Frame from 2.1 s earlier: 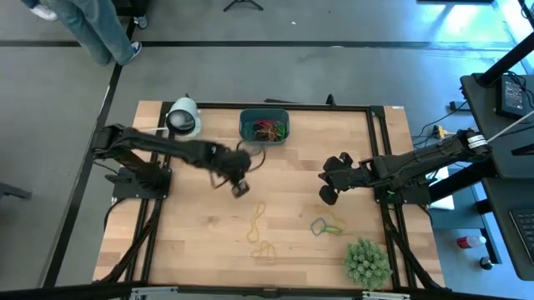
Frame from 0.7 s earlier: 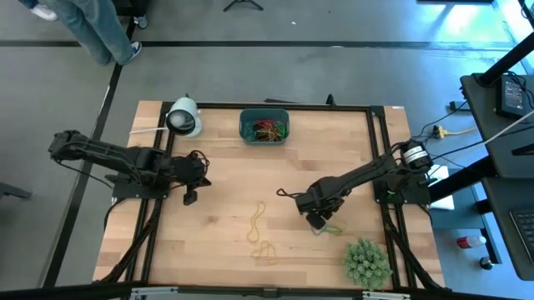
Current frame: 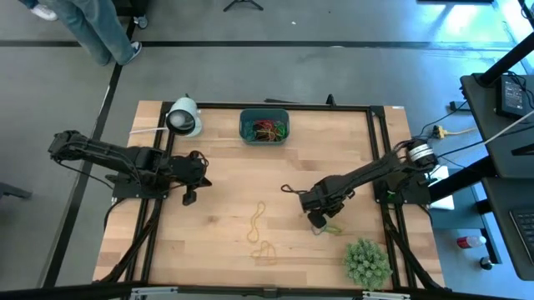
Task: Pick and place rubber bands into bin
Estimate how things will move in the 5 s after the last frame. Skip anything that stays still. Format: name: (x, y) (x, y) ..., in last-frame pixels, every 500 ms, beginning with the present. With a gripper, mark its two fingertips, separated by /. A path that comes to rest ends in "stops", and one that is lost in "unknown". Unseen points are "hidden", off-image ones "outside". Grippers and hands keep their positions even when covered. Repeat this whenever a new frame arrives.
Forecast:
orange rubber band: (335, 220) hidden (267, 134) hidden hidden hidden (264, 127) stops
robot's left gripper: (212, 185)/(212, 185) (216, 179)/(216, 179) (216, 166)/(216, 166) (216, 163)/(216, 163) (216, 164)/(216, 164) (216, 177)/(216, 177) (218, 189)/(218, 189) (240, 196)/(240, 196) (255, 208)/(255, 208) (256, 207)/(260, 212) (255, 211)/(258, 215)
robot's right gripper: (332, 213)/(332, 213) (314, 171)/(314, 171) (277, 113)/(277, 113) (265, 123)/(266, 122) (266, 130)/(271, 124) (268, 125)/(272, 121) (271, 152)/(271, 152) (304, 187)/(304, 186) (322, 201)/(322, 200) stops

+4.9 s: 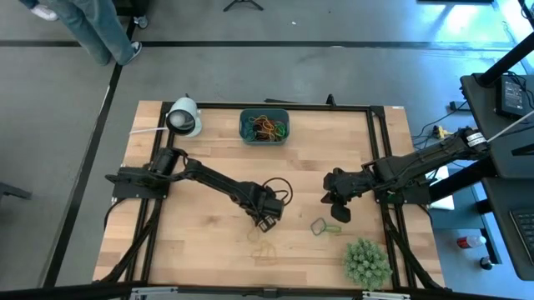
long yellow rubber band: (256, 223) (259, 191) (263, 160) (266, 129) (269, 129) (270, 130) hidden hidden (270, 130) stops
robot's left gripper: (255, 210)/(259, 215) (254, 204)/(254, 204) (264, 139)/(264, 139) (270, 117)/(270, 117) (267, 123)/(268, 126) (258, 113)/(262, 118) (268, 138)/(268, 138) (272, 165)/(272, 165) (236, 182)/(236, 182) (219, 186)/(219, 186) (219, 186)/(219, 186)
robot's right gripper: (322, 203)/(322, 202) (322, 201)/(322, 200) (318, 186)/(318, 186) (317, 172)/(317, 172) (318, 162)/(318, 162) (318, 166)/(318, 165) (318, 172)/(318, 171) (318, 184)/(318, 183) (306, 196)/(306, 196) (304, 217)/(304, 217) (322, 224)/(327, 221)

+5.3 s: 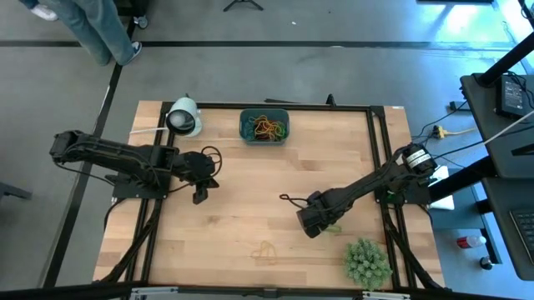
robot's left gripper: (219, 186)/(219, 186) (219, 186)/(219, 186) (220, 181)/(220, 181) (220, 168)/(220, 168) (219, 159)/(219, 159) (218, 156)/(218, 156) (218, 156)/(218, 156) (218, 157)/(218, 157) (216, 170)/(216, 170) (214, 178)/(214, 178) (213, 182)/(213, 182)
robot's right gripper: (324, 224)/(329, 220) (319, 222)/(320, 222) (309, 205)/(309, 205) (286, 156)/(286, 156) (271, 117)/(271, 117) (265, 120)/(265, 120) (269, 127)/(272, 124) (269, 121)/(273, 117) (271, 137)/(271, 137) (264, 171)/(264, 171) (281, 207)/(282, 207)

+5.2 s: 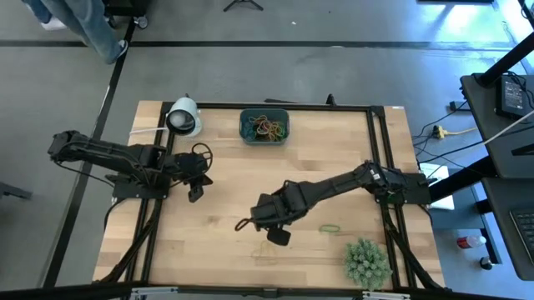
yellow-orange rubber band: (264, 253) (264, 253) (264, 253) hidden hidden hidden hidden hidden (255, 124) stops
robot's left gripper: (213, 183)/(213, 183) (222, 185)/(222, 185) (250, 202)/(250, 202) (264, 228)/(264, 229) (265, 236)/(265, 242) (263, 243)/(263, 243) (258, 200)/(258, 200) (252, 135)/(252, 135) (253, 115)/(253, 115) (249, 120)/(250, 122) (243, 121)/(247, 125)
robot's right gripper: (283, 215)/(283, 214) (297, 215)/(297, 215) (326, 209)/(326, 209) (338, 203)/(338, 203) (335, 205)/(335, 205) (333, 205)/(333, 205) (330, 207)/(330, 207) (327, 208)/(327, 208) (320, 191)/(320, 191) (315, 186)/(315, 185) (315, 185)/(315, 185)

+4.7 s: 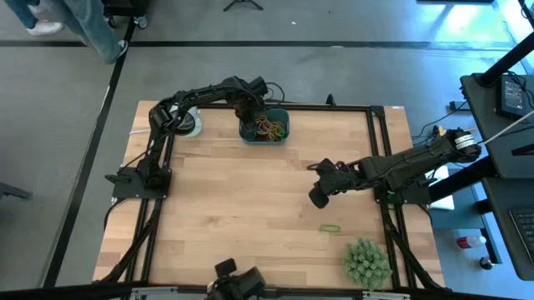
green rubber band: (330, 228) (330, 228) (330, 228) hidden hidden hidden hidden hidden hidden hidden (260, 121)
robot's left gripper: (247, 120)/(248, 124) (245, 117)/(248, 121) (245, 159)/(245, 159) (224, 168)/(224, 168) (216, 164)/(216, 164) (215, 167)/(215, 167) (216, 168)/(216, 168) (220, 166)/(220, 166) (221, 155)/(221, 155) stops
robot's right gripper: (315, 185)/(315, 185) (315, 186)/(315, 185) (315, 186)/(315, 186) (327, 208)/(327, 208) (335, 227)/(335, 226) (332, 229)/(333, 227) (304, 213)/(305, 213) (273, 142)/(273, 142) (260, 107)/(260, 107) (265, 118)/(266, 117) (273, 123)/(276, 118)

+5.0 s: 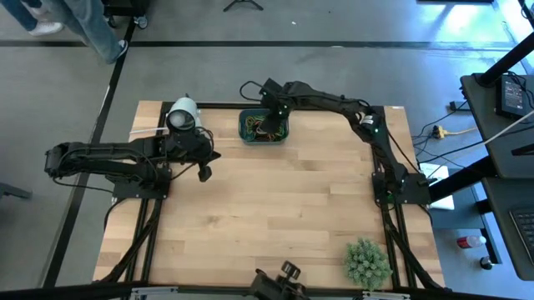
robot's left gripper: (221, 155)/(221, 155) (219, 160)/(219, 160) (213, 173)/(213, 173) (209, 176)/(209, 176) (212, 169)/(212, 169) stops
robot's right gripper: (273, 123)/(276, 118) (272, 120)/(274, 118) (276, 165)/(277, 164) (283, 187)/(284, 186) (296, 182)/(296, 182) (311, 181)/(311, 181) (324, 181)/(324, 180) (336, 175)/(336, 175) stops

